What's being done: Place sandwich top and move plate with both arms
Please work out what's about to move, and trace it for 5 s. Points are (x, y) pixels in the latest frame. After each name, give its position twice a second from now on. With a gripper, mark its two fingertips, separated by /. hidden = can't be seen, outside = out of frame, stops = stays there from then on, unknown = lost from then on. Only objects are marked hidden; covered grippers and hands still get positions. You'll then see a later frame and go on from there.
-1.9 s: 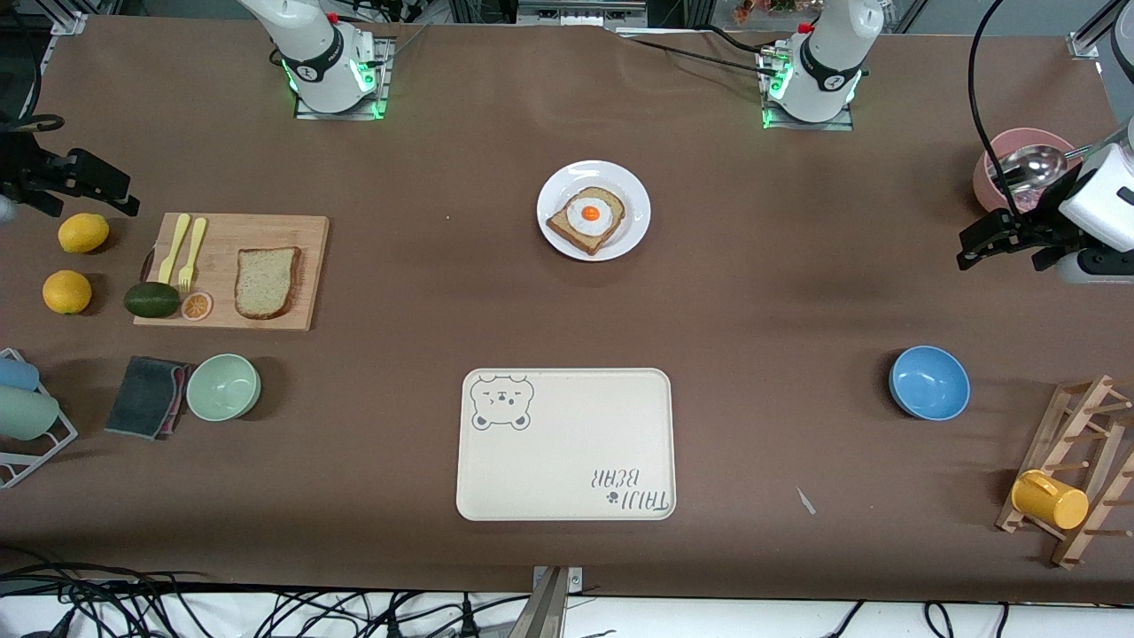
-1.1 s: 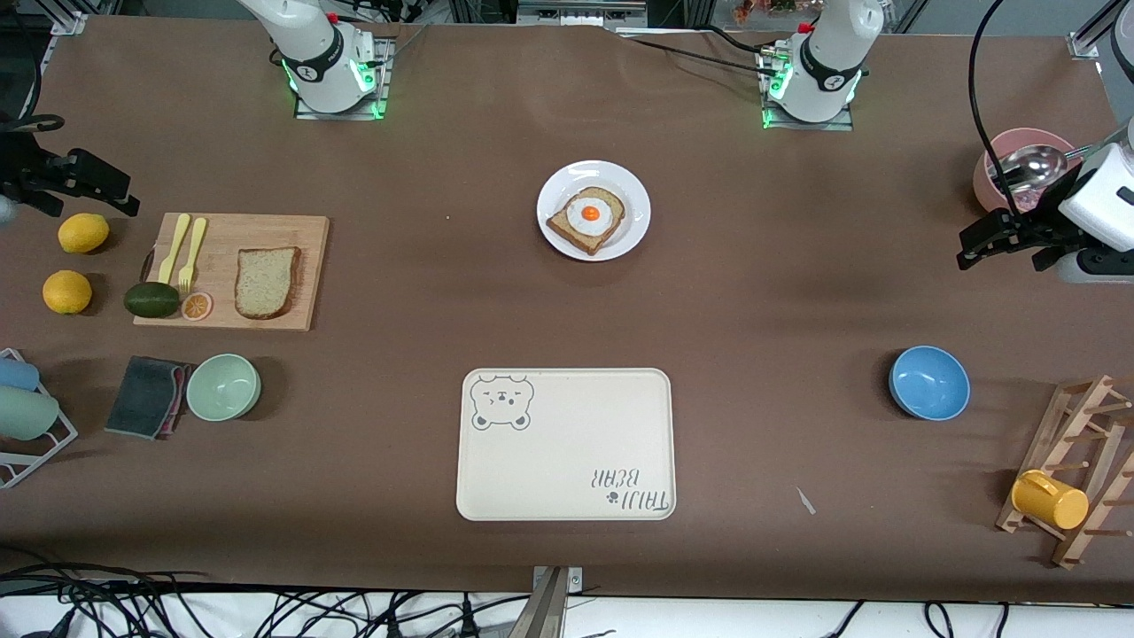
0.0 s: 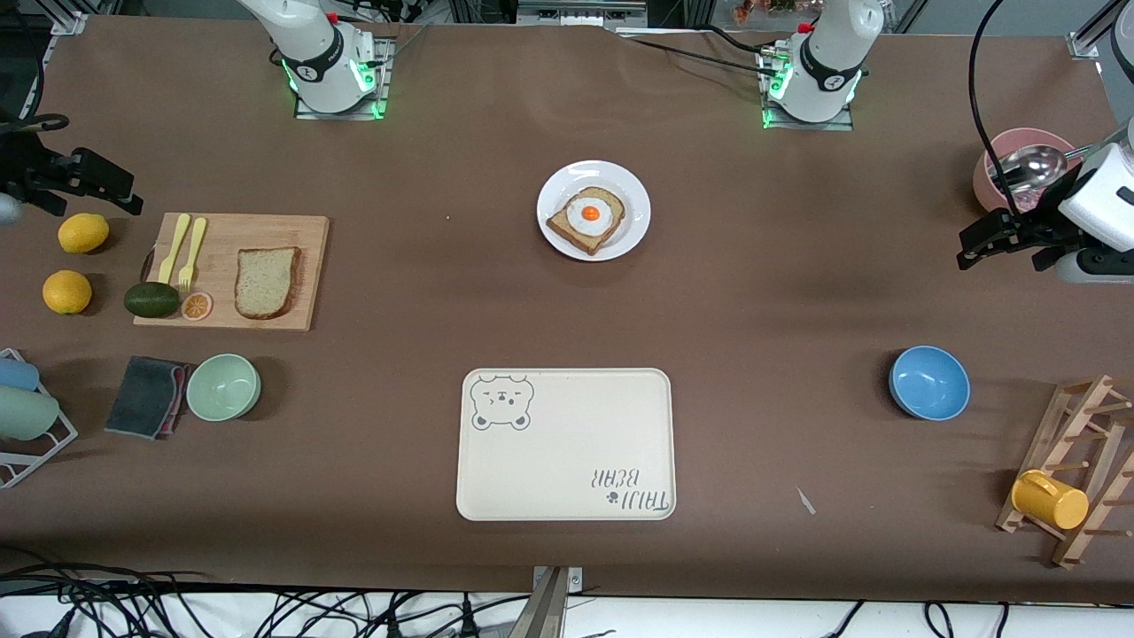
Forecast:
robot's right gripper: (67, 209)/(138, 208) (73, 201)/(142, 200) (74, 197)/(144, 197) (129, 263)/(190, 269) (193, 290)/(249, 302) (239, 286)/(284, 302) (263, 290)/(291, 302) (265, 297)/(291, 308) (271, 301)/(288, 308) stops

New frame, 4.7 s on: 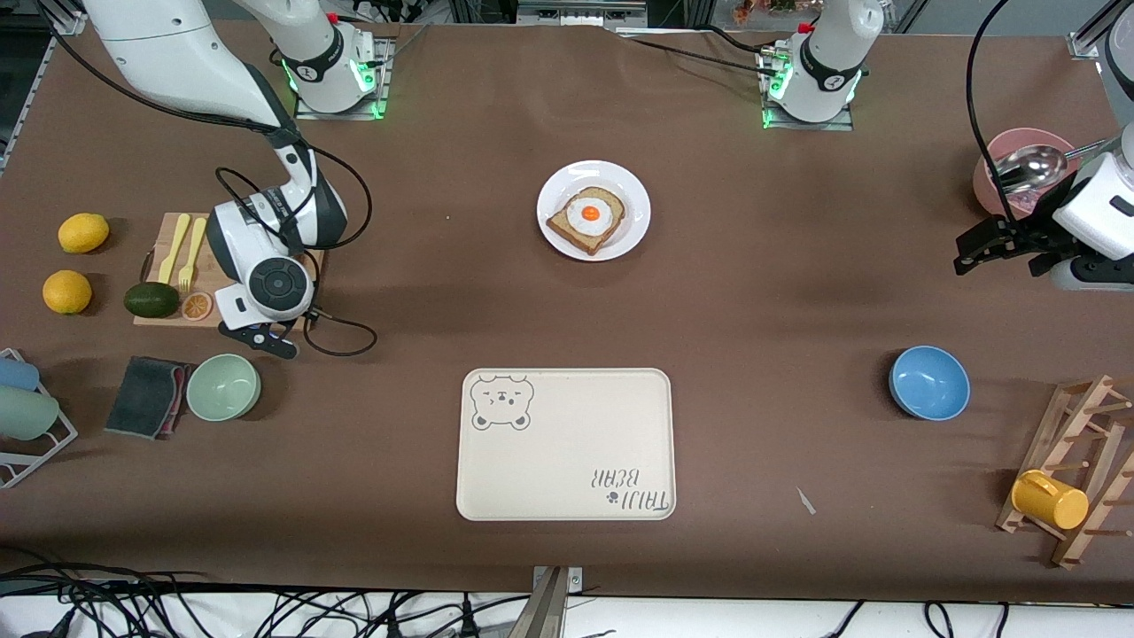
robot's left gripper: (959, 267)/(1028, 269) (962, 264)/(1032, 265) (965, 258)/(1035, 259) (966, 250)/(1037, 252) (966, 250)/(1036, 252) (964, 251)/(1034, 252) (961, 254)/(1030, 255) (952, 257)/(1020, 259) (908, 268)/(964, 273) (867, 274)/(907, 287) (828, 276)/(863, 290)
robot's right gripper: (278, 302)/(285, 305) (282, 302)/(284, 303) (322, 288)/(325, 289) (401, 255)/(403, 256) (500, 210)/(502, 212) (561, 206)/(562, 208) (594, 206)/(596, 207) (590, 207)/(596, 216) (565, 211)/(583, 239) (522, 238)/(547, 268) (426, 274)/(464, 301)

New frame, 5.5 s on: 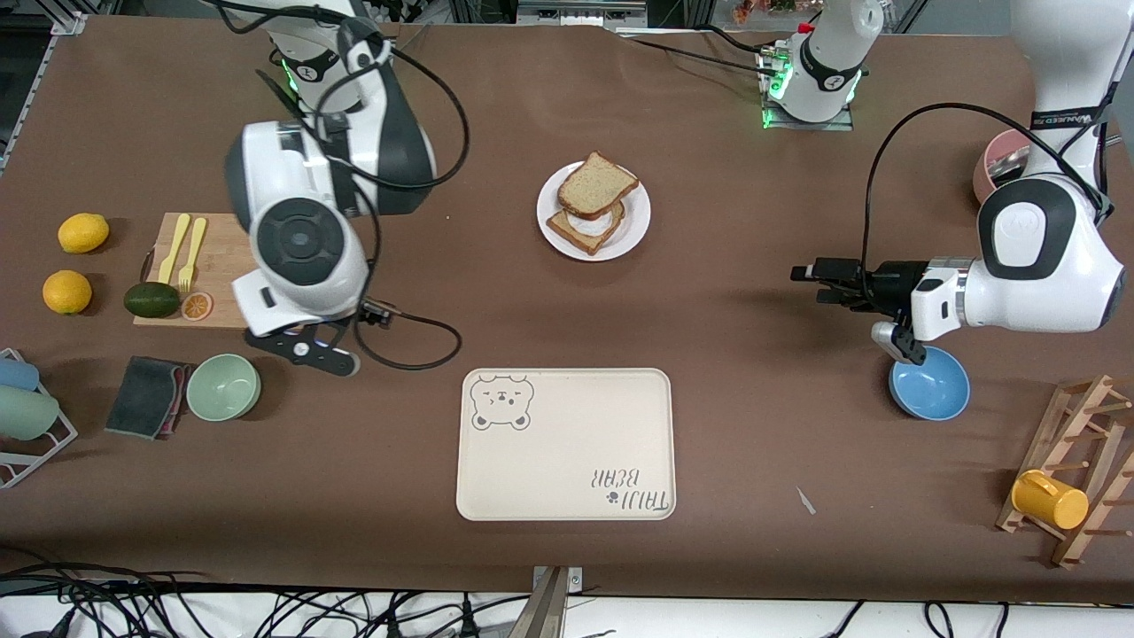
robot's left gripper: (792, 273)/(815, 294) (757, 252)/(772, 274) (700, 242)/(713, 268) (681, 226)/(689, 252) (663, 228)/(670, 248) (649, 223)/(657, 243) (648, 225)/(657, 245) (642, 225)/(653, 244) (635, 225)/(646, 239) (630, 225)/(638, 237) (627, 225)/(634, 233)
robot's right gripper: (315, 298)/(367, 317) (249, 309)/(304, 325) (204, 295)/(264, 307) (141, 266)/(207, 271) (92, 230)/(160, 233) (56, 209)/(126, 214) (66, 209)/(136, 214) stops

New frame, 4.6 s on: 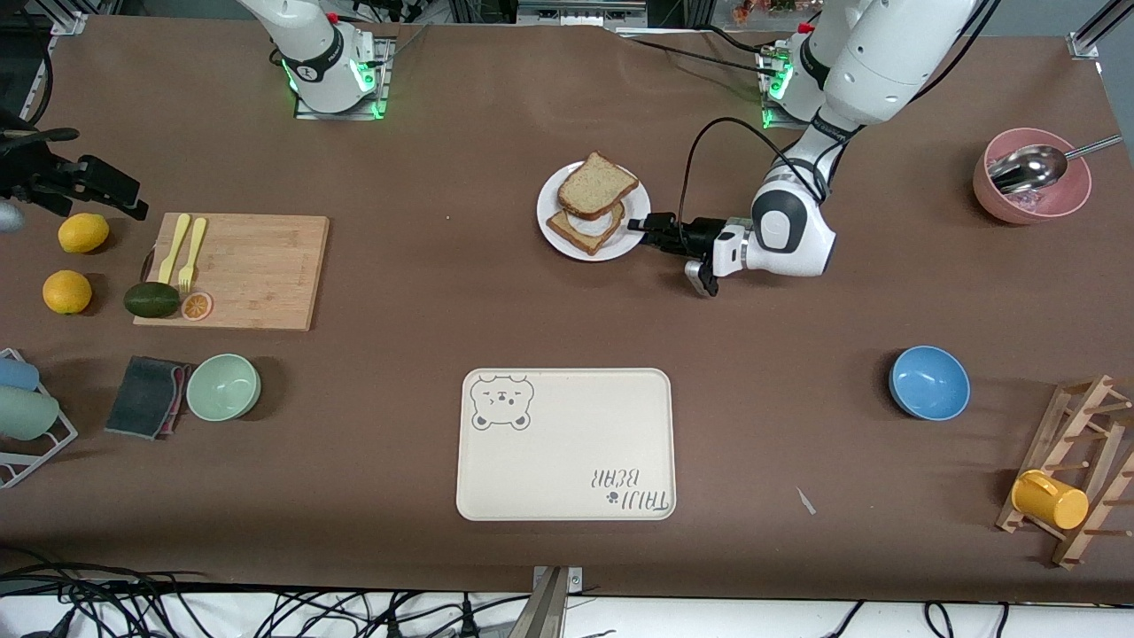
plain bread slice: (597, 186) (592, 193) (586, 199) (581, 206) (583, 211) (582, 243) (574, 295) (569, 349) (568, 388) (563, 418) (562, 436)
white round plate: (594, 211) (591, 213) (589, 216) (587, 218) (587, 225) (587, 255) (579, 304) (576, 355) (576, 394) (572, 421) (573, 441)
toast with fried egg: (588, 220) (587, 223) (585, 227) (583, 230) (583, 237) (583, 270) (577, 320) (574, 373) (575, 408) (574, 433) (575, 451)
robot's left gripper: (628, 224)/(636, 235) (628, 226)/(633, 232) (629, 228)/(631, 231) (630, 232)/(631, 234) (632, 238)/(633, 239) (638, 265)/(639, 266) (634, 309)/(635, 310) (631, 359)/(632, 359) (634, 397)/(635, 397) (624, 416)/(625, 416) (622, 433)/(622, 433)

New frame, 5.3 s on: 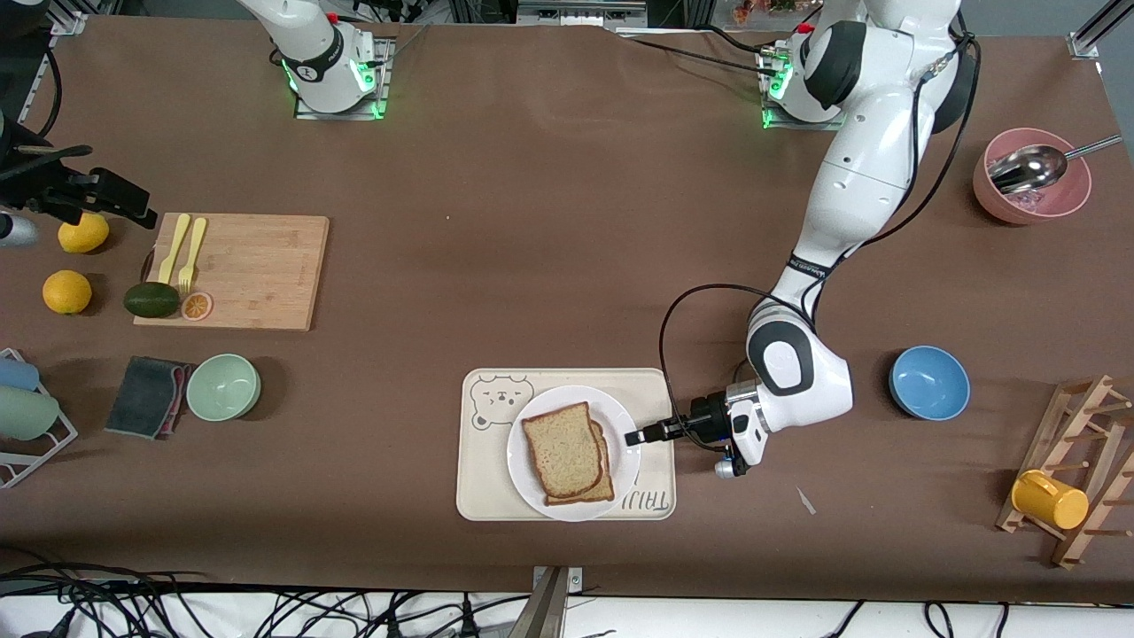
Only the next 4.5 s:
robot's left gripper: (625, 440)/(626, 439) (618, 439)/(619, 439) (615, 442)/(623, 440) (643, 454)/(666, 454) (737, 433)/(768, 440) (851, 378)/(894, 390) (947, 309)/(1002, 320) (994, 252)/(1062, 262) (1008, 218)/(1079, 226) (987, 224)/(1064, 234)

